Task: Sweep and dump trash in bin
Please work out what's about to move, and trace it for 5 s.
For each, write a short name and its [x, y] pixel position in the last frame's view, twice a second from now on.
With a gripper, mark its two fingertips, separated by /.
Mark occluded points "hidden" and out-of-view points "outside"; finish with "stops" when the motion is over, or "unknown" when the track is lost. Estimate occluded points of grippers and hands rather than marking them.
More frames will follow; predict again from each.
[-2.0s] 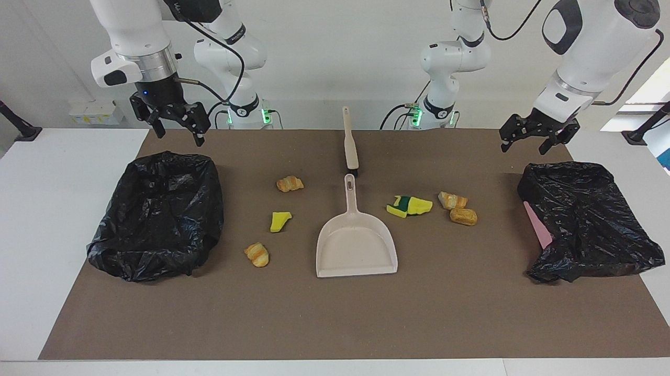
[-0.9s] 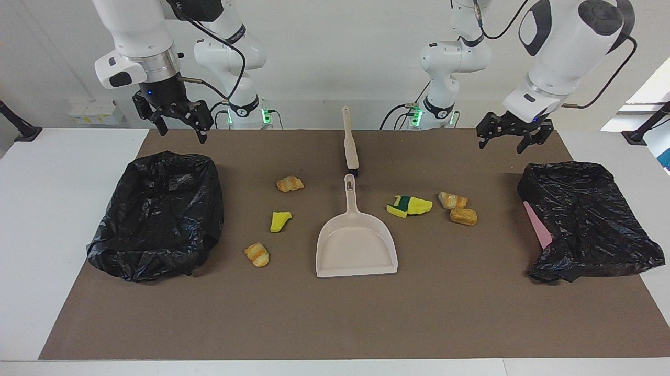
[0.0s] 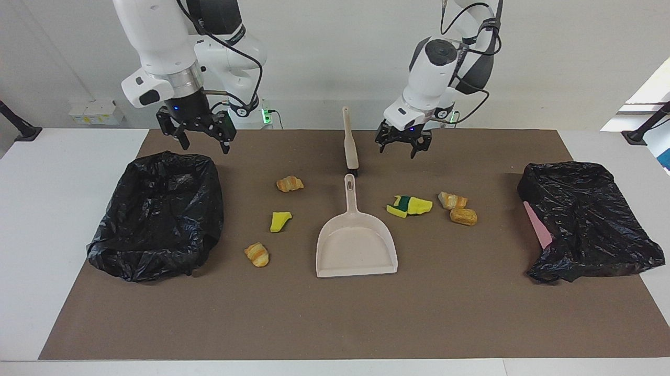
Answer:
beige dustpan: [356, 238] [356, 238] [356, 238] [356, 238] [356, 238] [356, 238] [356, 239] [359, 239] [353, 238] [347, 226] [347, 214]
beige hand brush with black bristles: [350, 144] [350, 144] hidden hidden hidden [373, 153] [405, 168] [448, 185] [485, 192] [475, 192] [452, 194]
striped bread chunk: [452, 201] [452, 201] [452, 201] [452, 201] [452, 201] [452, 201] [452, 201] [452, 201] [452, 201] [452, 201] [432, 201]
golden brown bread roll: [464, 216] [464, 216] [464, 216] [464, 216] [464, 216] [464, 216] [464, 216] [464, 216] [464, 216] [464, 216] [440, 218]
robot's left gripper: [381, 152]/[409, 156] [345, 137]/[370, 141] [335, 124]/[358, 128] [340, 127]/[353, 129] [346, 129]/[353, 130] [366, 135]/[373, 135] [395, 148]/[403, 147] [433, 164]/[441, 163] [470, 173]/[477, 172] [462, 173]/[469, 172] [443, 176]/[450, 175]
robot's right gripper: [190, 149]/[226, 152] [263, 186]/[297, 186] [312, 198]/[344, 197] [335, 205]/[364, 203] [338, 206]/[364, 204] [340, 206]/[358, 204] [344, 206]/[353, 206] [337, 205]/[347, 202] [313, 216]/[319, 209] [308, 219]/[310, 211] [310, 211]/[310, 203]

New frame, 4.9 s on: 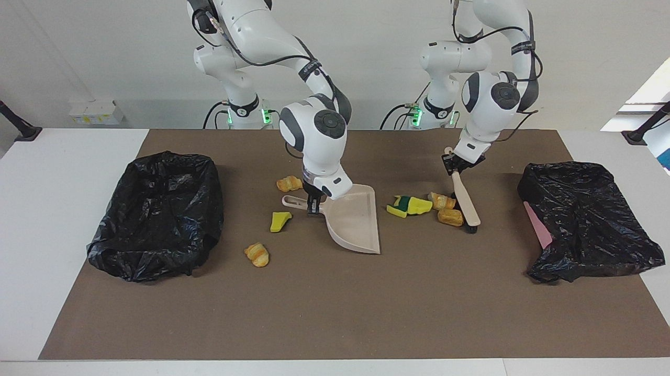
beige dustpan: [348, 216] [343, 207] [343, 207] [344, 208] [343, 214] [304, 215] [238, 201] [184, 188] [159, 178] stops
beige hand brush with black bristles: [463, 193] [424, 196] [376, 191] [377, 193] [404, 190] [386, 175] [372, 166] [366, 162] stops
green and yellow sponge piece: [399, 206] [366, 209] [345, 214] [338, 216] [337, 222] [294, 223] [224, 206] [168, 190] [144, 174] [141, 170] [142, 177]
yellow sponge piece: [420, 206] [385, 206] [346, 195] [339, 199] [338, 204] [299, 204] [235, 188] [184, 174] [164, 163] [162, 164] [166, 173]
striped bread chunk: [442, 202] [406, 201] [361, 189] [354, 191] [355, 196] [320, 198] [262, 185] [211, 173] [187, 170] [182, 177] [186, 190]
golden brown bread roll: [450, 217] [412, 218] [365, 217] [360, 219] [357, 224] [318, 227] [248, 214] [187, 202] [154, 193] [144, 192] [148, 199]
robot's left gripper: [450, 174]/[457, 174] [413, 178]/[420, 177] [367, 171]/[374, 172] [365, 173]/[372, 173] [394, 169]/[401, 169] [375, 154]/[382, 153] [356, 144]/[363, 143] [356, 150]/[375, 148] [384, 167]/[410, 165] [427, 176]/[456, 175] [475, 176]/[507, 177]
robot's right gripper: [310, 215]/[310, 207] [308, 206]/[308, 198] [307, 207]/[307, 199] [307, 207]/[308, 199] [307, 212]/[307, 204] [260, 211]/[262, 203] [186, 188]/[192, 180] [135, 166]/[144, 159] [122, 141]/[133, 136] [131, 135]/[142, 131] [128, 138]/[139, 135]

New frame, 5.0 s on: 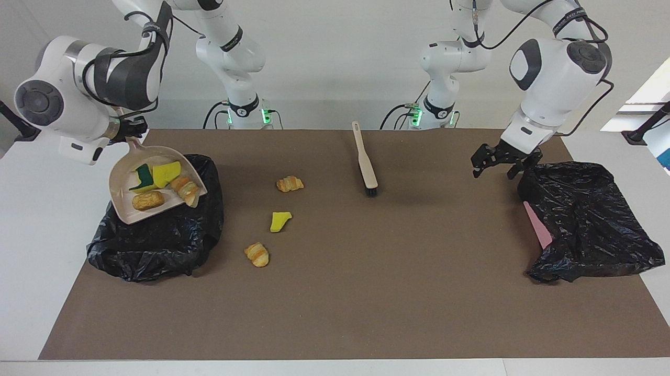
beige dustpan: [155, 180] [146, 174] [139, 169] [131, 165] [125, 169] [126, 170] [161, 193] [213, 222] [277, 240] [338, 249] [375, 252]
green and yellow sponge piece: [142, 178] [134, 176] [131, 178] [128, 180] [154, 205] [162, 214] hidden [162, 214] stops
yellow sponge piece: [166, 173] [167, 181] [166, 177] [179, 193] [180, 186] [180, 183] hidden [180, 183] stops
striped bread chunk: [186, 190] [176, 226] [175, 228] [175, 228] [175, 228] [175, 228] hidden [175, 228] stops
golden brown bread roll: [148, 200] [148, 212] [144, 229] [143, 232] [143, 232] [143, 232] hidden [143, 232] stops
robot's left gripper: [476, 176]/[508, 177] [496, 166]/[529, 167] [509, 153]/[544, 154] [509, 148]/[545, 150] [509, 147]/[545, 150] [509, 147]/[545, 149] [509, 147]/[545, 149] [504, 147]/[540, 150] [504, 147]/[540, 150] [510, 146]/[546, 149] [510, 146]/[546, 149]
robot's right gripper: [128, 138]/[139, 135] [118, 131]/[130, 128] [104, 123]/[116, 119] [94, 122]/[107, 117] [83, 128]/[96, 122] [82, 129]/[94, 122] [122, 147]/[134, 141] [182, 178]/[195, 175] [265, 194]/[277, 193] [329, 208]/[340, 207] [361, 214]/[371, 214]

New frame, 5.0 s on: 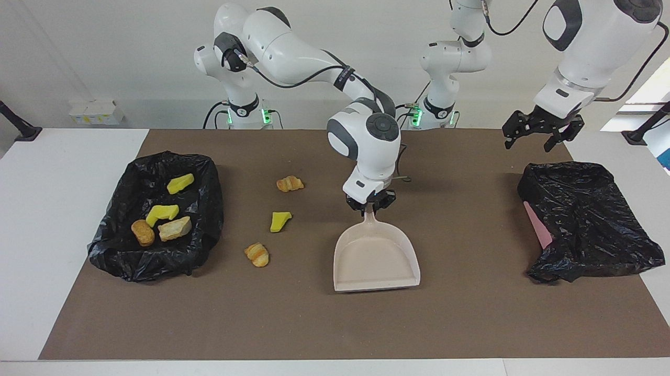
beige dustpan: [376, 252] [380, 252] [382, 253] [382, 253] [382, 253] [382, 253] [382, 253] [386, 257] [404, 256] [425, 240] [430, 220]
beige hand brush with black bristles: hidden hidden [365, 162] [365, 162] [365, 162] [365, 162] [365, 162] [365, 159] [346, 151] [304, 150] [279, 158]
robot's left gripper: [510, 146]/[546, 149] [505, 147]/[542, 150] [504, 149]/[541, 152] [488, 172]/[525, 177] [432, 194]/[466, 199] [377, 203]/[407, 208] [358, 204]/[385, 207] [374, 213]/[384, 214] [413, 211]/[423, 214] [457, 200]/[466, 207] [474, 197]/[479, 206]
robot's right gripper: [362, 215]/[372, 214] [368, 218]/[377, 218] [365, 213]/[384, 212] [360, 166]/[385, 164] [348, 136]/[373, 133] [349, 141]/[371, 137] [349, 142]/[368, 139] [356, 142]/[363, 141] [340, 127]/[347, 127] [312, 124]/[319, 126] [291, 135]/[297, 138]

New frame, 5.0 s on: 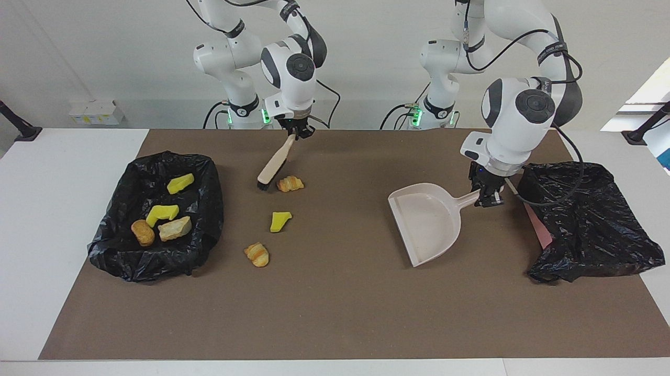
beige dustpan: [430, 219] [410, 213] [389, 207] [372, 202] [370, 202] [373, 206] [373, 208] [368, 208] stops
beige hand brush with black bristles: [278, 158] [293, 176] [307, 194] [327, 197] [352, 186] [327, 207] [276, 230] [256, 236] [250, 239] [297, 225] [329, 209]
small croissant piece: [290, 184] [302, 195] [315, 205] [335, 213] [366, 208] [368, 211] [368, 212] [365, 213] [362, 213] [361, 212] [367, 211]
small yellow sponge wedge: [280, 220] [280, 225] [280, 230] [280, 232] [280, 232] [280, 232] [280, 232] [280, 232] [280, 232] [314, 220] [344, 203]
round striped bread piece: [256, 255] [256, 255] [256, 255] [256, 255] [256, 255] [256, 255] [257, 255] [258, 255] [264, 253] [310, 237] [344, 224]
robot's left gripper: [474, 196]/[479, 205] [451, 197]/[453, 205] [431, 194]/[433, 202] [410, 191]/[411, 198] [410, 193]/[411, 200] [414, 196]/[416, 204] [414, 196]/[416, 204] [409, 195]/[411, 202] stops
robot's right gripper: [291, 135]/[297, 138] [298, 148]/[304, 150] [319, 171]/[325, 174] [336, 178]/[342, 180] [357, 165]/[364, 166] [322, 181]/[330, 181] [265, 197]/[274, 197] [225, 208]/[234, 208] [240, 205]/[248, 204] [288, 193]/[296, 191] [323, 177]/[330, 175]

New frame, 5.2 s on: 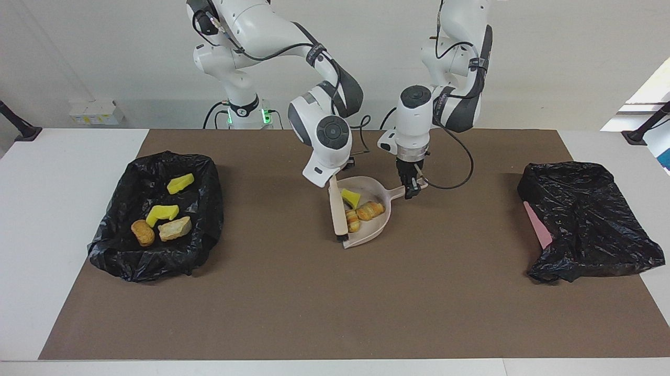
beige dustpan: [364, 209] [381, 218] [406, 227] [412, 229] [412, 232] [412, 233] [420, 234] [451, 230] [509, 212] [572, 193] [609, 192]
beige hand brush with black bristles: [336, 204] [328, 193] [334, 165] [345, 151] [349, 147] stops
small croissant piece: [370, 211] [388, 221] [413, 228] [419, 230] [418, 234] [418, 236] [426, 236] [457, 232] [515, 215] [579, 196] [615, 194]
small yellow sponge wedge: [351, 197] [367, 209] [390, 219] [396, 220] [396, 222] [396, 223] [403, 223] [432, 219] [489, 201] [550, 182] [582, 181]
round striped bread piece: [352, 220] [368, 232] [394, 243] [401, 245] [399, 247] [398, 248] [405, 248] [436, 245] [492, 226] [555, 205] [587, 204]
robot's left gripper: [405, 192]/[408, 199] [421, 200]/[425, 207] [447, 205]/[451, 213] [453, 205]/[457, 213] [453, 214]/[458, 223] [451, 212]/[459, 225] [460, 214]/[464, 222] [494, 207]/[500, 216] [559, 192]/[566, 201] [625, 171]/[633, 179] [669, 168]/outside
robot's right gripper: [327, 174]/[334, 173] [319, 165]/[327, 164] [330, 139]/[337, 139] [337, 126]/[344, 126] [345, 125]/[352, 125] [344, 127]/[350, 127] [343, 127]/[351, 127] [344, 127]/[361, 127] [329, 141]/[357, 139] [283, 147]/[315, 144] [239, 138]/[275, 140]

